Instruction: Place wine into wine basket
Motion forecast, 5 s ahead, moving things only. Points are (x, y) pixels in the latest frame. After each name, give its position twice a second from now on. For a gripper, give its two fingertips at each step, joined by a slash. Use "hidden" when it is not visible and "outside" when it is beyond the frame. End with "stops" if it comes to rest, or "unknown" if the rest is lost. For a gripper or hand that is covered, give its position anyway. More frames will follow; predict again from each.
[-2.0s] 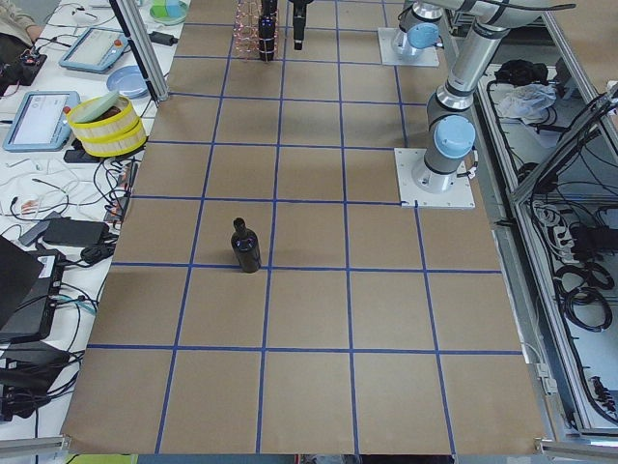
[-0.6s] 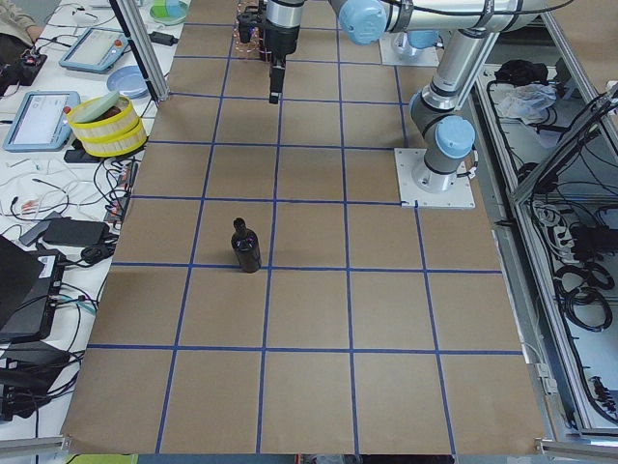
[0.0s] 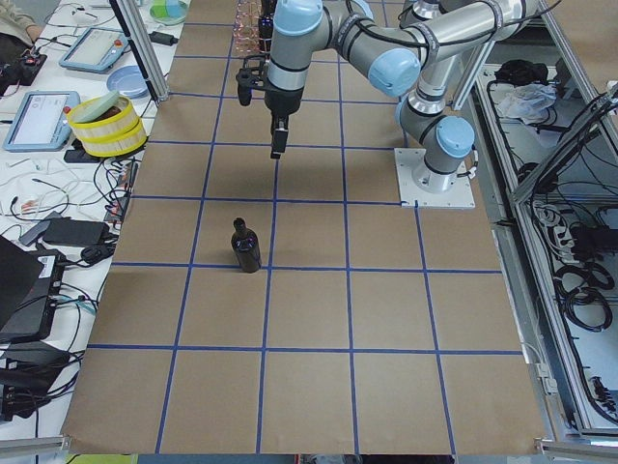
dark wine bottle: (246, 248) (246, 248) (246, 248) (246, 248) (246, 248) (246, 248) (246, 248) (246, 248) (246, 242) (247, 224) (262, 185)
robot's left gripper: (271, 174)/(273, 147) (259, 213)/(265, 185) (246, 231)/(254, 203) (237, 242)/(247, 214) (235, 243)/(244, 215) (235, 241)/(242, 216) (235, 239)/(240, 220) (236, 236)/(239, 222) (236, 234)/(239, 224) (236, 211)/(239, 201) (244, 155)/(246, 146)

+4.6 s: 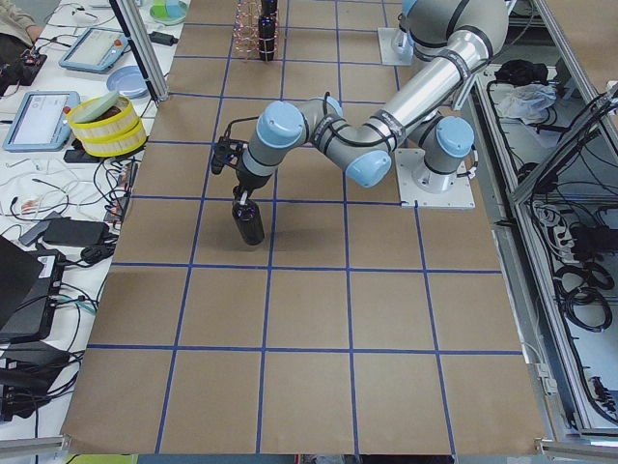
dark wine bottle: (247, 219) (268, 170) (288, 121) (307, 95) (323, 95) stops
robot's left gripper: (236, 198)/(239, 188) (250, 139)/(252, 130) (275, 95)/(276, 87) (300, 70)/(300, 63) (313, 74)/(314, 68) (318, 71)/(318, 65) (321, 69)/(321, 63) (323, 72)/(323, 66) (329, 68)/(328, 63) (327, 69)/(326, 64) (323, 69)/(322, 64)

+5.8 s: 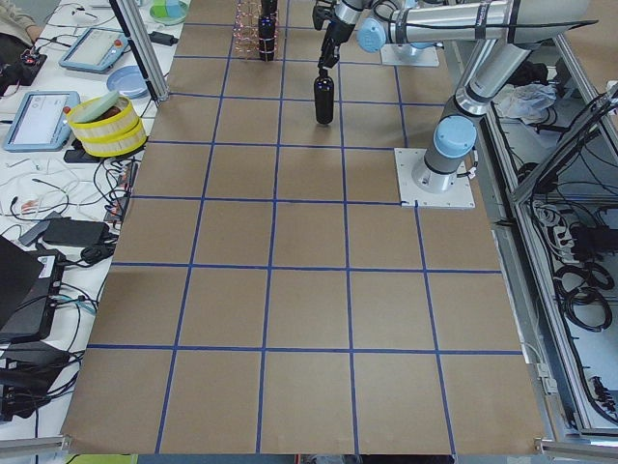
robot's left gripper: (321, 75)/(320, 70) (321, 76)/(320, 70) (321, 77)/(320, 72) (321, 78)/(320, 72) (320, 78)/(319, 73) (321, 79)/(320, 73) (321, 79)/(320, 73) (321, 80)/(320, 72) (321, 69)/(318, 56) (314, 57)/(309, 40) (313, 64)/(310, 45)

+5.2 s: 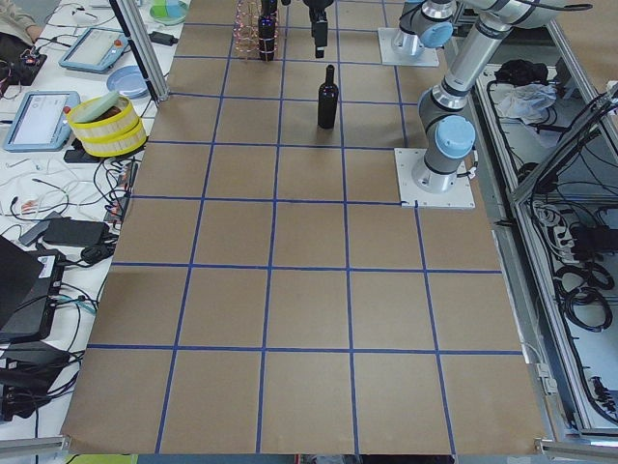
dark wine bottle: (327, 101) (327, 101) (327, 101) (327, 101) (327, 101) (327, 101) (326, 98) (314, 68) (302, 37) (286, 12) (266, 2)
robot's left gripper: (318, 59)/(315, 40) (318, 57)/(314, 36) (302, 62)/(300, 42) (300, 71)/(299, 49) (304, 72)/(302, 51) (307, 72)/(305, 51) (307, 72)/(306, 51) (307, 72)/(306, 51) (306, 65)/(305, 43) (300, 57)/(300, 37) (291, 64)/(292, 45)
robot's right gripper: outside (297, 36)/(303, 21) (311, 63)/(316, 46) (320, 74)/(326, 58) (324, 80)/(331, 65) (327, 84)/(332, 71) (328, 82)/(330, 76) (322, 68)/(325, 62) (309, 19)/(311, 14) outside outside

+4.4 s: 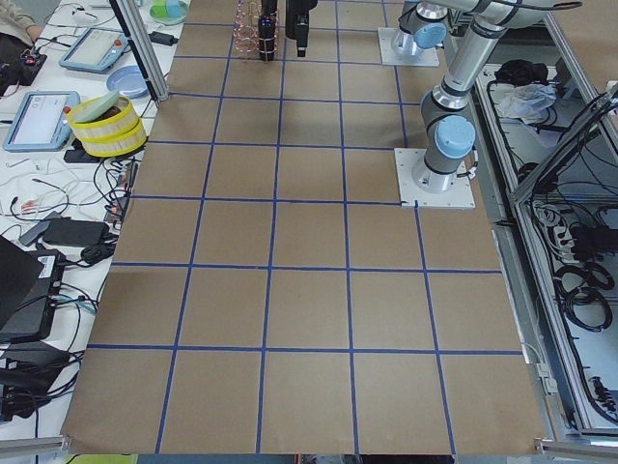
dark wine bottle: (293, 15) (269, 3) (266, 4) (266, 6) (266, 8) (267, 13) (267, 18) (267, 22) stops
robot's left gripper: (302, 57)/(302, 36) (293, 62)/(294, 43) stops

